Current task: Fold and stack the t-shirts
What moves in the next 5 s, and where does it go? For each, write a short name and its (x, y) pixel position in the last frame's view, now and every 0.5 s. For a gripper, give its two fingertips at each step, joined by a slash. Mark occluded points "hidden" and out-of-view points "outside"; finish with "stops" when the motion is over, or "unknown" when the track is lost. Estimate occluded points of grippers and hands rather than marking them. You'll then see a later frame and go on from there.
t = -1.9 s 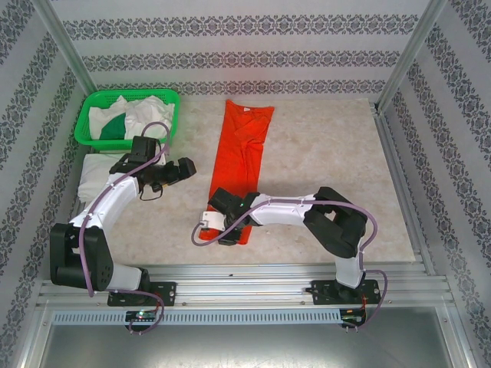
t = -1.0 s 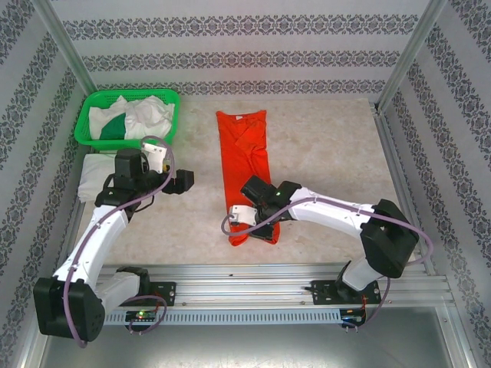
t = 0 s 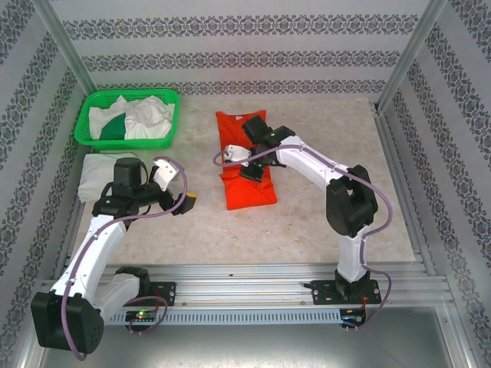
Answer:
robot's left gripper: (179, 175)/(196, 195) (179, 177)/(197, 196) (180, 177)/(197, 196) (180, 177)/(197, 196) (180, 177)/(197, 196) (180, 177)/(198, 196) (191, 178)/(207, 197) (192, 178)/(208, 198) (192, 178)/(208, 198) (191, 178)/(207, 198) (189, 182)/(205, 202)
robot's right gripper: (244, 175)/(244, 175) (243, 170)/(243, 170) (241, 167)/(241, 167) (246, 171)/(246, 171) (243, 164)/(243, 164) (239, 169)/(247, 155) (246, 170)/(258, 153) (247, 171)/(259, 154) (252, 147)/(265, 130) (250, 187)/(254, 167) (249, 205)/(248, 191)

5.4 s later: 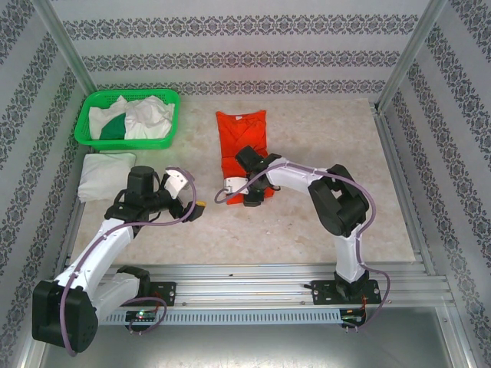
red t-shirt: (245, 157) (250, 163) (257, 179) (260, 186) (259, 186) (259, 185) (258, 182) (256, 178) (254, 174) (252, 171) (251, 170)
robot's left gripper: (189, 183)/(205, 203) (189, 183)/(205, 204) (192, 177)/(210, 190) (210, 176)/(229, 170) (229, 182)/(234, 178) (236, 180)/(236, 180) (232, 183)/(232, 183) stops
robot's right gripper: (248, 202)/(248, 192) (254, 199)/(254, 199) (265, 216)/(265, 216) (266, 216)/(266, 216) (265, 215)/(265, 215) (265, 215)/(265, 215) (263, 197)/(263, 197) (254, 170)/(254, 170) (248, 155)/(248, 154) (242, 147)/(242, 147) (239, 152)/(241, 141)

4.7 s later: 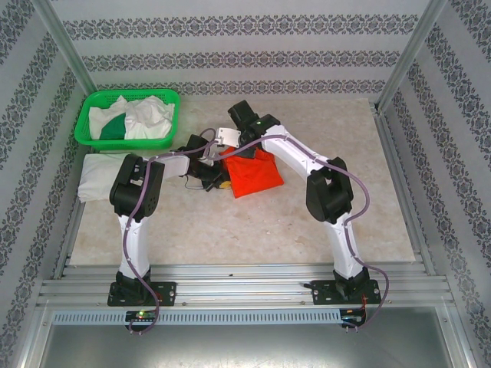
robot's left gripper: (230, 184)/(231, 184) (230, 184)/(230, 184) (224, 185)/(230, 179) (200, 185)/(216, 172) (219, 168)/(226, 161) (225, 160)/(226, 158) (228, 156)/(230, 154) (217, 166)/(234, 154) (215, 174)/(233, 160) (222, 174)/(234, 163) (226, 175)/(237, 165)
robot's right gripper: (241, 147)/(241, 146) (236, 153)/(242, 133) (257, 133)/(277, 123) (263, 148)/(274, 150) (260, 156)/(263, 157) (267, 153)/(267, 153) (271, 156)/(271, 156) (267, 148)/(286, 153) (267, 157)/(278, 162) (261, 160)/(265, 162) (261, 160)/(264, 163)

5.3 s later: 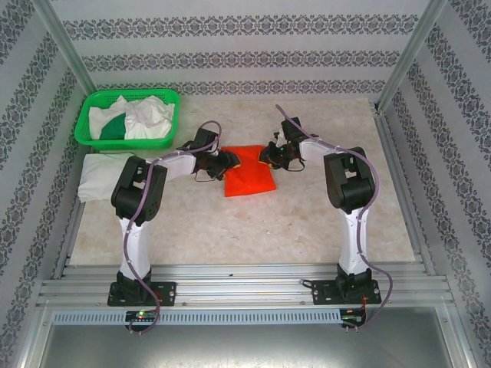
red t-shirt: (248, 170) (233, 172) (218, 175) (191, 173) (154, 169) (118, 166) (113, 166) (109, 167) (108, 173) stops
robot's left gripper: (231, 172)/(239, 165) (236, 170)/(237, 169) (220, 173)/(221, 173) (175, 164)/(176, 164) (135, 169)/(136, 169) (114, 158)/(115, 158) (102, 153)/(103, 153) (102, 160)/(103, 160) (95, 172)/(104, 170) (79, 172)/(107, 163) (91, 176)/(119, 167)
robot's right gripper: (259, 161)/(263, 163) (253, 156)/(265, 164) (251, 153)/(267, 155) (208, 170)/(220, 155) (206, 174)/(218, 157) (205, 176)/(216, 160) stops

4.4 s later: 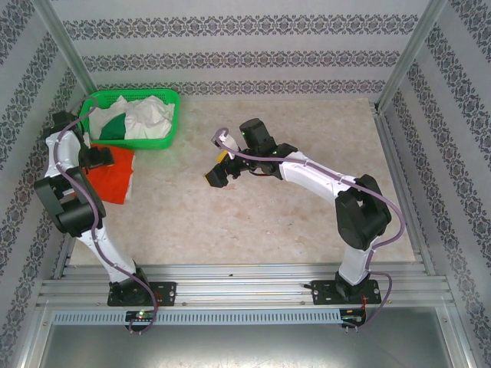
robot's left gripper: (81, 174)/(108, 165) (90, 176)/(117, 167) (87, 165)/(116, 157) (90, 173)/(116, 164) (93, 184)/(113, 167) (93, 182)/(109, 162) (86, 182)/(100, 161) (80, 174)/(95, 152) (122, 163)/(149, 158) (135, 180)/(161, 180) (147, 176)/(173, 177)
robot's right gripper: (205, 177)/(217, 162) (204, 177)/(216, 163) (204, 177)/(216, 163) (205, 180)/(217, 166) (207, 180)/(219, 167) (208, 181)/(220, 167) (208, 181)/(220, 168) (211, 180)/(225, 167) (264, 154)/(286, 147) (321, 172)/(346, 173) (319, 167)/(345, 168)

